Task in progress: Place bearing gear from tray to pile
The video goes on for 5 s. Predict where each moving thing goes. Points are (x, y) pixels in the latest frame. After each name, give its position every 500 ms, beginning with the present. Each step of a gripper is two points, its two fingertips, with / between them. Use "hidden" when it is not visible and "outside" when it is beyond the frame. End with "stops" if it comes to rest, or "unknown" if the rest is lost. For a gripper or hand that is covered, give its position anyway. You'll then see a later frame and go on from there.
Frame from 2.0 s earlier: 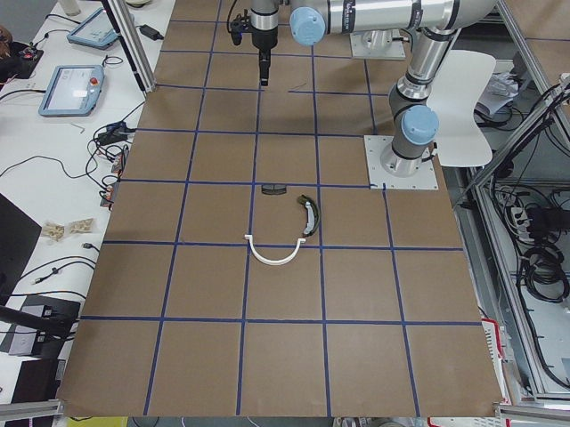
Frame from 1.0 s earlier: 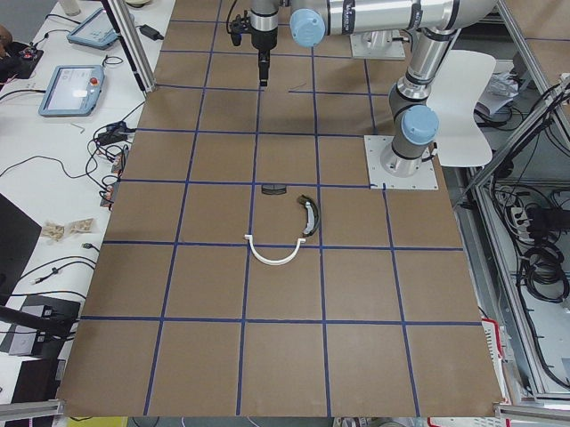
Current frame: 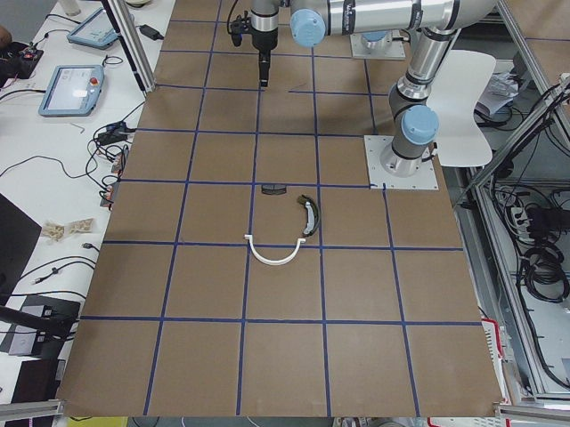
robot's left gripper: (264, 87)/(265, 69) (264, 87)/(265, 69) (265, 87)/(265, 69) (265, 87)/(266, 70) (267, 90)/(268, 72) (274, 103)/(274, 85) (281, 102)/(282, 86) (278, 100)/(282, 85) (278, 106)/(281, 91) (278, 109)/(282, 95) (281, 109)/(284, 98)
robot's right gripper: (262, 5)/(259, 3) (256, 35)/(254, 32) (271, 69)/(270, 66) (285, 91)/(285, 88) (282, 92)/(283, 84) (266, 57)/(266, 45) (259, 13)/(261, 2) outside outside outside outside

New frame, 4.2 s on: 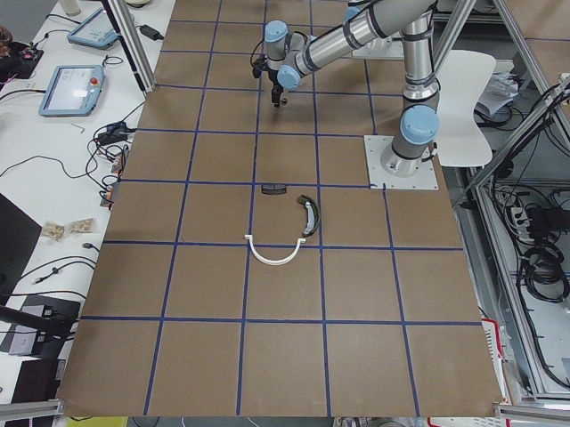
small black bearing gear: (284, 101) (284, 101) (284, 101) (282, 101) (270, 126) (258, 151) (252, 175) (266, 193) (273, 202) (277, 207) (278, 208)
small black bearing gear: hidden hidden hidden hidden hidden hidden hidden (262, 48) (266, 64) (273, 89) hidden
robot's left gripper: (278, 108)/(281, 94) (279, 109)/(282, 97) (282, 109)/(285, 99) (281, 105)/(283, 101) (265, 106)/(266, 102) (247, 141)/(248, 136) (257, 186)/(258, 180) (270, 200)/(271, 195) (276, 207)/(277, 202) (277, 211)/(277, 205) (270, 214)/(273, 195)
robot's right gripper: outside outside outside outside outside outside outside (256, 30)/(256, 27) (272, 73)/(271, 69) (278, 92)/(277, 88) (270, 84)/(268, 73)

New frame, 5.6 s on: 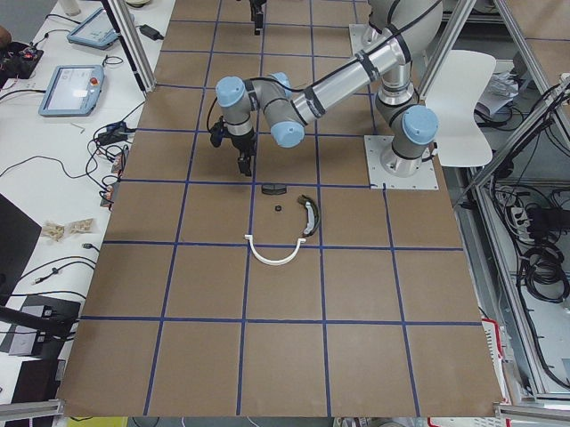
small black bearing gear: hidden hidden hidden (275, 98) (275, 98) (275, 98) (275, 98) (265, 104) (252, 123) (256, 154) (261, 185)
robot's left gripper: (247, 164)/(250, 145) (252, 117)/(256, 102) (264, 106)/(269, 92) (272, 107)/(277, 93) (274, 105)/(278, 93) (275, 105)/(278, 95) (276, 103)/(277, 99) (267, 102)/(269, 98) (245, 135)/(246, 130) (254, 192)/(255, 187) (265, 209)/(266, 203)
robot's right gripper: (260, 25)/(257, 13) outside outside outside outside outside outside outside outside outside outside

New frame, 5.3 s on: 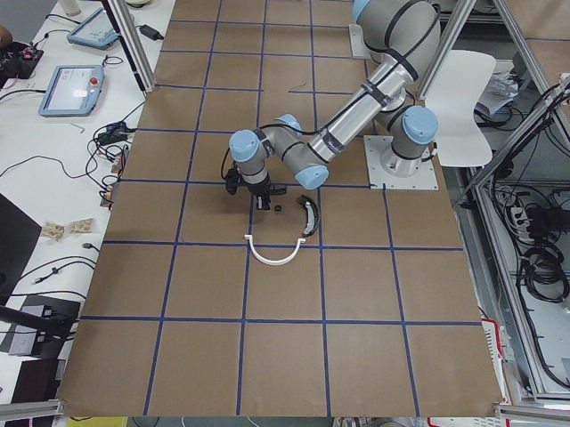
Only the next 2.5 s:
small black bearing gear: (264, 206) (269, 209) (274, 213) stops
robot's left gripper: (273, 213)/(273, 207) (276, 216)/(276, 210) (277, 217)/(278, 209) (272, 219)/(274, 198) (249, 180)/(252, 160) (254, 118)/(257, 100)

